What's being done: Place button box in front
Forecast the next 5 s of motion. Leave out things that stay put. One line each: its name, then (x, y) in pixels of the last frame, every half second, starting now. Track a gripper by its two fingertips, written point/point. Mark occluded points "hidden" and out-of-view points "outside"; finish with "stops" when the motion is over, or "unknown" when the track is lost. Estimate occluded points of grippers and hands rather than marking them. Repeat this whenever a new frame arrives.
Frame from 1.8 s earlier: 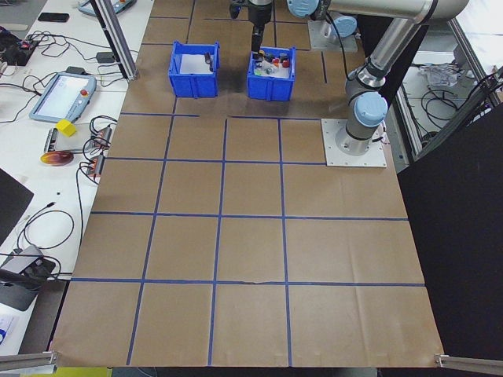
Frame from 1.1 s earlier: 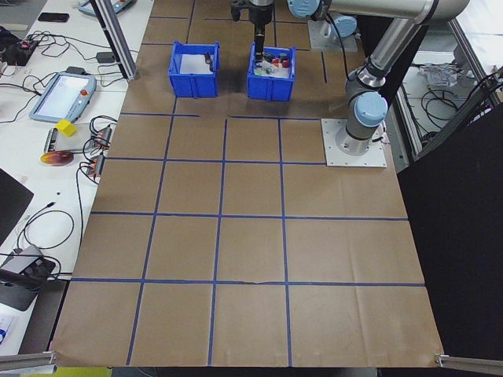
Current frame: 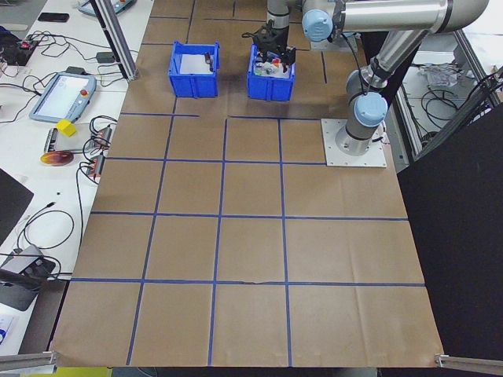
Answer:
blue bin of colored buttons: (271, 74) (271, 74) (271, 74) (271, 74) (271, 74) (270, 73) (269, 73) (257, 72) (239, 70) (220, 69) (199, 68)
blue bin with white liner: (194, 70) (194, 70) (194, 70) (194, 70) (194, 70) (192, 67) (190, 65) (190, 50) (192, 26) (194, 5) (206, 3)
left gripper: outside outside (204, 24)/(225, 29) (205, 40)/(226, 43) (206, 58)/(226, 59) (207, 55)/(221, 57) (209, 53)/(216, 54) outside outside outside outside
right gripper: (263, 62)/(284, 71) (272, 62)/(293, 69) (282, 63)/(302, 67) (284, 64)/(304, 67) (284, 65)/(303, 68) (285, 65)/(299, 67) (286, 64)/(294, 65) (277, 63)/(282, 64) (260, 63)/(266, 64) (243, 62)/(249, 64) (220, 62)/(226, 63)

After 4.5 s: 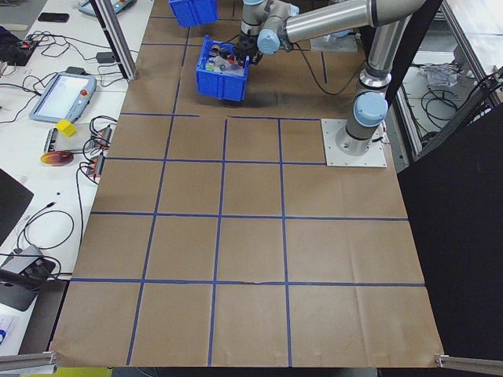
blue bin of colored buttons: (222, 69) (201, 68) (187, 67) (188, 68) (190, 68) stops
blue bin with white liner: (193, 5) (205, 3) (213, 2) (217, 2) (222, 2) (229, 3) (238, 6) (246, 10) (250, 19) (252, 30) (253, 40)
left gripper: outside outside outside outside outside outside outside (267, 2)/(272, 3) (269, 8)/(274, 9) (271, 16)/(276, 17) (274, 25)/(278, 26)
right gripper: (245, 62)/(251, 64) (223, 62)/(228, 63) (207, 61)/(213, 63) (207, 61)/(213, 62) (209, 59)/(214, 61) (209, 58)/(217, 60) (206, 57)/(219, 60) (203, 56)/(220, 60) (223, 48)/(234, 54) (251, 37)/(252, 46) (270, 45)/(269, 54)

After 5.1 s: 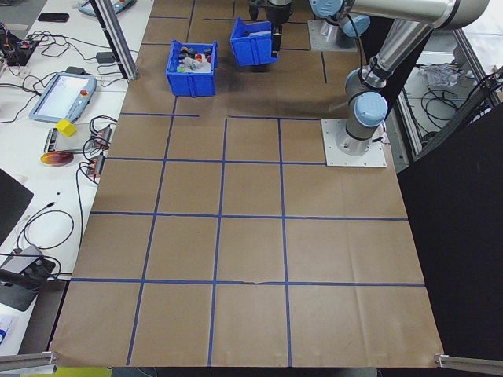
blue bin with white liner: (254, 42) (255, 49) (254, 54) (253, 58) (254, 61) stops
left gripper: (274, 28)/(279, 29) (275, 37)/(280, 38) (274, 41)/(279, 42) (272, 44)/(278, 45) (270, 42)/(278, 43) (267, 30)/(280, 31) (264, 18)/(283, 19) outside outside outside outside
right gripper: (275, 49)/(274, 57) (270, 51)/(269, 59) (263, 50)/(262, 59) (256, 49)/(254, 58) (251, 50)/(250, 58) (251, 53)/(250, 61) stops

